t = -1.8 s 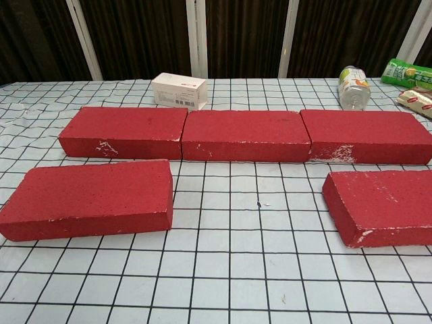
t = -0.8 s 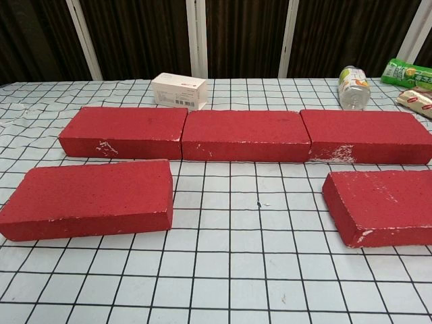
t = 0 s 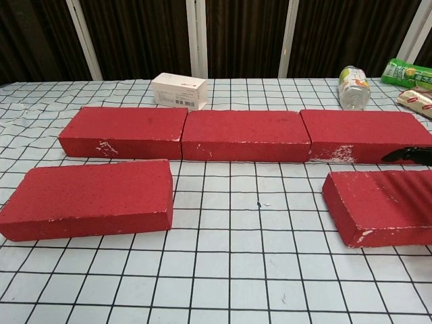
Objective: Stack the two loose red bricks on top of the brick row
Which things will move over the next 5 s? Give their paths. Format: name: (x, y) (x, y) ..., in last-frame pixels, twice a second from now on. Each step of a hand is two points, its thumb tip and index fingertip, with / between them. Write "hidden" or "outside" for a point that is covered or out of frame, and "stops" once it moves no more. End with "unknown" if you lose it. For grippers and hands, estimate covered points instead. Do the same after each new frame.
red brick with white chips: (419, 207) (419, 207) (419, 207) (423, 180) (409, 136) (366, 92) (331, 98) (321, 109) stops
right robot hand: (431, 234)/(382, 159) (416, 236)/(365, 161) (416, 233)/(367, 159) (421, 205)/(371, 131) (407, 157)/(365, 86) (354, 103)/(329, 46) (313, 106)/(291, 63) (303, 117)/(282, 76) stops

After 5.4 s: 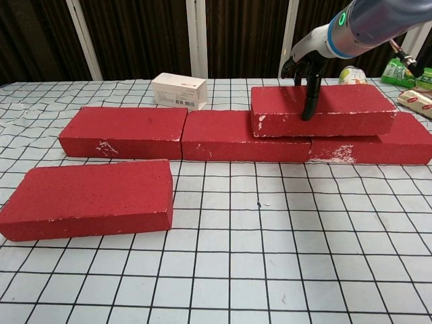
left robot hand: outside outside outside outside outside outside outside outside (0, 194)/(36, 128) (33, 207)/(84, 139) (55, 216)/(103, 148)
right robot hand: (305, 119)/(283, 78) (303, 120)/(281, 78) (303, 121)/(281, 79) (305, 121)/(283, 80) (311, 115)/(288, 72) (321, 102)/(296, 55) outside outside outside outside outside

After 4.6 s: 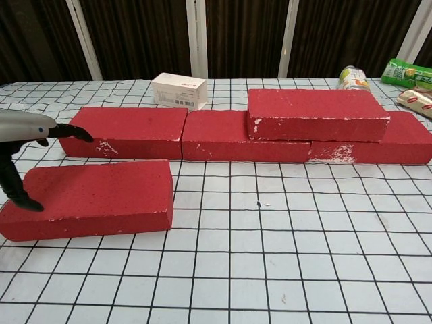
plain red brick: (90, 199) (90, 199) (90, 199) (90, 199) (89, 192) (100, 172) (130, 122) (158, 102) (163, 100) (168, 104) (177, 110)
left robot hand: (42, 209)/(92, 140) (57, 217)/(105, 149) (59, 219)/(107, 153) (67, 223)/(115, 158) (70, 217)/(115, 152) (82, 197)/(124, 133) (111, 144)/(152, 86) (141, 117)/(178, 71) (147, 115)/(178, 72) (153, 118)/(183, 77) (163, 124)/(192, 84)

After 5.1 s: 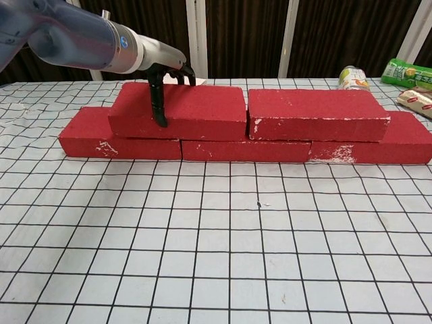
left robot hand: (165, 126)/(194, 86) (165, 121)/(193, 80) (167, 124)/(194, 84) (169, 124)/(196, 84) (170, 125)/(197, 85) (170, 124)/(197, 83) (168, 123)/(195, 81) (167, 122)/(196, 78) (107, 85)/(134, 30) (52, 106)/(78, 63) (71, 124)/(98, 94)

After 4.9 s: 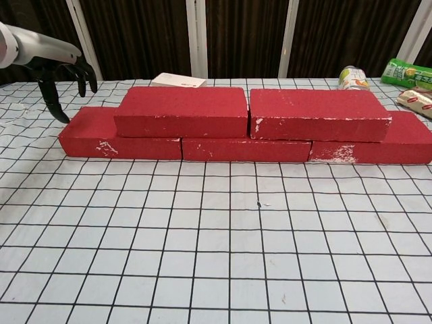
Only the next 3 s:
left robot hand: (68, 122)/(95, 92) (82, 131)/(109, 101) (91, 136)/(117, 105) (98, 136)/(123, 103) (101, 138)/(126, 103) (99, 138)/(124, 105) (61, 123)/(91, 80)

